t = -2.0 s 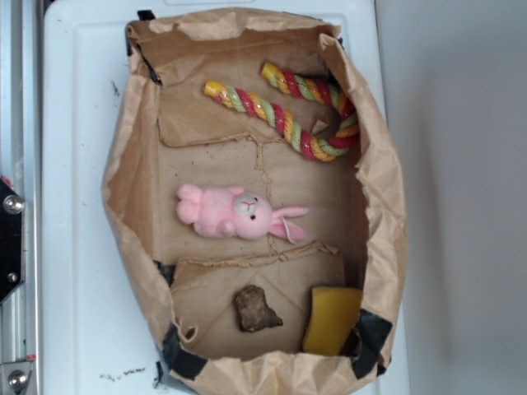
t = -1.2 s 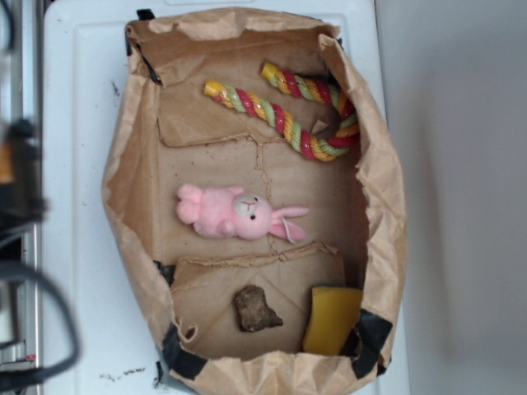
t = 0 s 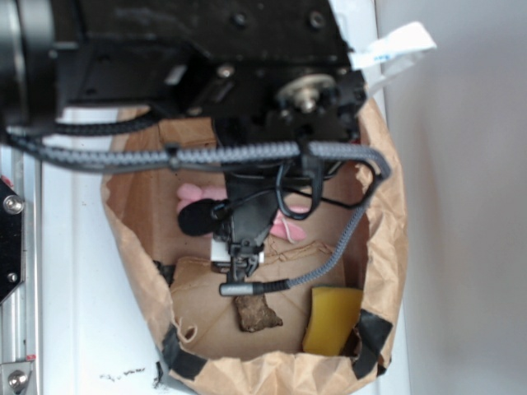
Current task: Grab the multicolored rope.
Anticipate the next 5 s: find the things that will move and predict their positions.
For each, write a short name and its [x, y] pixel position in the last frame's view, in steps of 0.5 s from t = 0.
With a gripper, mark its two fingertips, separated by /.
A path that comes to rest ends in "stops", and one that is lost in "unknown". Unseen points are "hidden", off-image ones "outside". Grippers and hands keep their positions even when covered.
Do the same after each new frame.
black robot gripper: [238, 259]/[244, 114] [246, 251]/[251, 108] [284, 181]/[290, 66] [296, 174]/[302, 74] [300, 173]/[306, 80] [293, 179]/[301, 84] [286, 185]/[295, 87] [292, 188]/[300, 90] [306, 189]/[312, 93] [318, 189]/[322, 96] [320, 187]/[325, 100]

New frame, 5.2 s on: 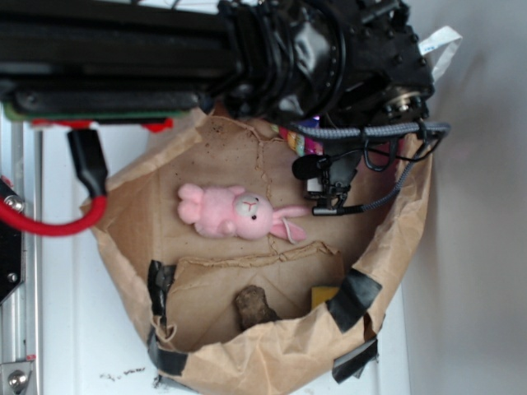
black robot gripper: [321, 186]/[326, 102] [323, 177]/[326, 111] [324, 167]/[326, 120] [317, 161]/[320, 112] [313, 160]/[317, 101] [316, 172]/[319, 81] [318, 182]/[320, 67] [314, 190]/[315, 74] [314, 196]/[313, 85] [322, 195]/[316, 94] [324, 188]/[317, 108]

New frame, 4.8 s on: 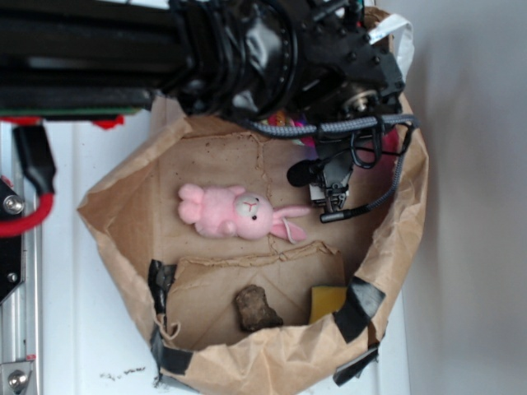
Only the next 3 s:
multicolored twisted rope: [290, 108] [292, 109] [292, 111] [290, 118] [280, 146] [265, 179] [260, 193]
black robot gripper: [326, 196]/[317, 100] [322, 177]/[316, 120] [318, 166]/[315, 133] [314, 173]/[312, 141] [301, 207]/[301, 171] [281, 247]/[282, 208] [274, 265]/[276, 224]

